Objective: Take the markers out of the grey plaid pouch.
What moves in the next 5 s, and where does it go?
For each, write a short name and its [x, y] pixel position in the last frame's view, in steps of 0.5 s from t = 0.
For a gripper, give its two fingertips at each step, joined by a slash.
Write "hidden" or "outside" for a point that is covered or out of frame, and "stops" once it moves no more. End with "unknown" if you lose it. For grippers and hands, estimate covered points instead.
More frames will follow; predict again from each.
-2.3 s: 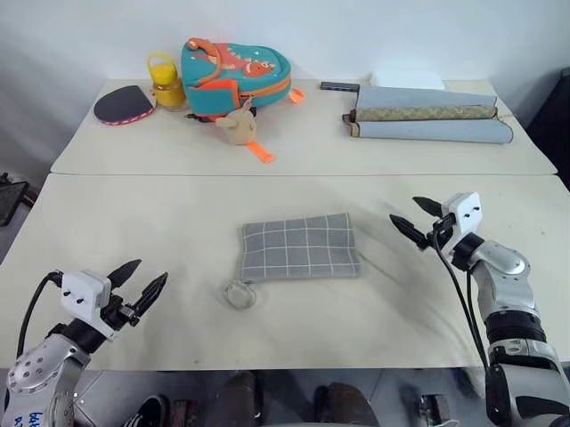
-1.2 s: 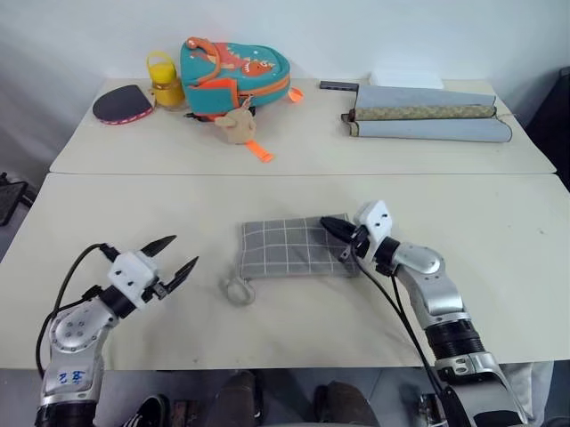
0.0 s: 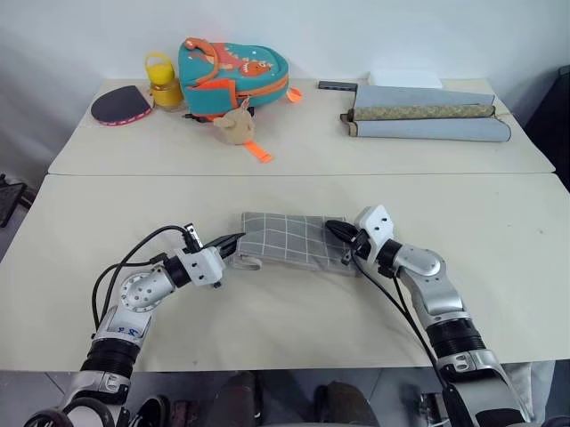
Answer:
grey plaid pouch: [297, 242] [307, 240] [326, 237] [327, 235] [320, 233] [300, 229] [289, 225] [290, 223] [293, 217] [297, 212] [296, 213]
left gripper: [246, 233]/[242, 238] [258, 236]/[254, 240] [277, 238]/[273, 241] [277, 238]/[273, 242] [271, 238]/[268, 242] [252, 234]/[249, 239] [239, 232]/[237, 237] [240, 229]/[237, 234] [246, 230]/[244, 235] [256, 230]/[255, 236] [256, 223]/[257, 230]
right gripper: [326, 222]/[325, 225] [323, 244]/[322, 255] [311, 281]/[305, 302] [289, 268]/[284, 277] [301, 263]/[300, 267] [344, 254]/[343, 257] [372, 223]/[363, 236] [328, 229]/[321, 239] [299, 231]/[297, 237] [301, 219]/[297, 231] [307, 206]/[293, 239]

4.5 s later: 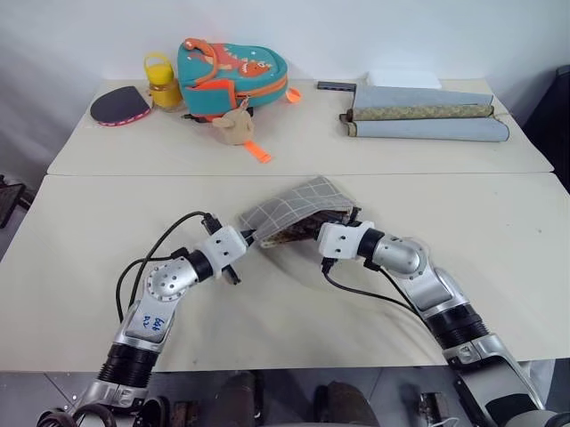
grey plaid pouch: [297, 212] [296, 213] [301, 219] [306, 225] [311, 229] [321, 234] [331, 238] [337, 241] stops
left gripper: [256, 230]/[255, 236] [256, 223]/[257, 230] [262, 227]/[263, 233] [267, 231]/[270, 236] [273, 236]/[275, 242] [280, 244]/[281, 250] [288, 253]/[288, 258] [292, 256]/[291, 260] stops
right gripper: [301, 219]/[297, 231] [307, 206]/[293, 239] [298, 211]/[289, 238] [289, 216]/[284, 237] [290, 222]/[287, 238] [297, 228]/[297, 240] [305, 234]/[306, 242] [312, 244]/[315, 251] [314, 249]/[317, 256] [313, 245]/[318, 258] [310, 244]/[315, 256]

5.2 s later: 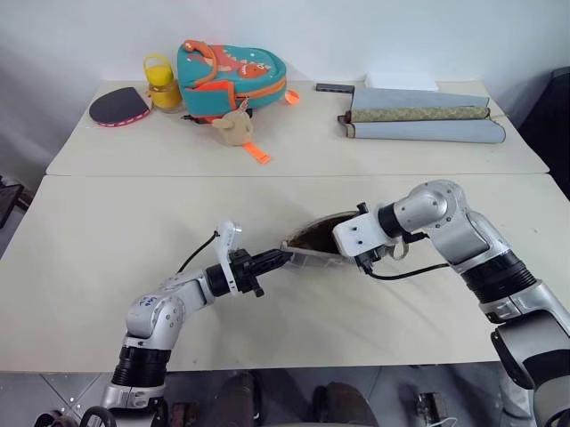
grey plaid pouch: [337, 238] [338, 242] [337, 243] [331, 233] [307, 209] [295, 208] [294, 206] [294, 208] [290, 213] [290, 217] [301, 223]
black marker with red cap: hidden hidden hidden [335, 237] [316, 189] [376, 206] [388, 239] stops
left gripper: [293, 252]/[292, 256] [293, 252]/[292, 256] [292, 252]/[292, 256] [289, 245]/[288, 249] [262, 229]/[262, 233] [250, 228]/[250, 233] [250, 228]/[250, 233] [253, 233]/[253, 237] [256, 244]/[256, 248] [261, 250]/[260, 254] [269, 254]/[268, 258]
right gripper: [309, 244]/[313, 254] [309, 248]/[313, 257] [306, 246]/[310, 255] [322, 228]/[321, 238] [309, 181]/[306, 191] [365, 201]/[364, 209] [368, 228]/[368, 242] [349, 210]/[349, 232] [318, 196]/[318, 206] [298, 189]/[299, 194] [284, 229]/[287, 237]

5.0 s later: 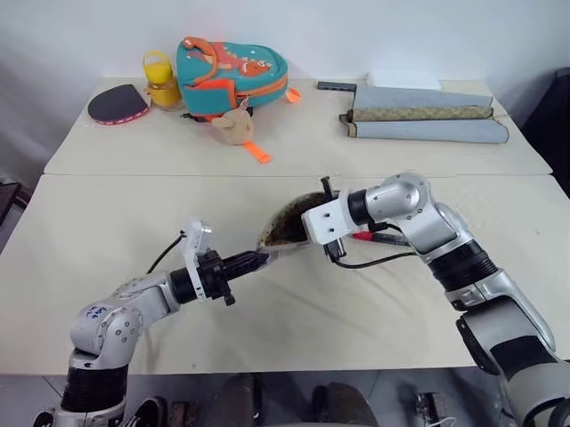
grey plaid pouch: [301, 223] [294, 227] [291, 234] [296, 229] [300, 223] [291, 222] [283, 217] [279, 202] [246, 204] [250, 211] [255, 213]
green highlighter: hidden hidden hidden hidden hidden [292, 213] [289, 209] [278, 179] [354, 262] [350, 264] [358, 265]
left gripper: [269, 254]/[268, 258] [266, 255]/[265, 260] [260, 261]/[261, 266] [263, 249]/[264, 255] [266, 238]/[267, 243] [266, 254]/[266, 259] [251, 243]/[252, 248] [248, 231]/[248, 236] [209, 231]/[212, 237] [208, 231]/[229, 250] [163, 254]/[188, 268]
right gripper: [284, 229]/[287, 237] [272, 236]/[275, 246] [265, 245]/[271, 257] [271, 239]/[275, 251] [276, 234]/[280, 245] [276, 212]/[276, 224] [273, 198]/[272, 219] [264, 165]/[265, 189] [338, 253]/[339, 270] [335, 246]/[338, 282] [359, 225]/[344, 259]

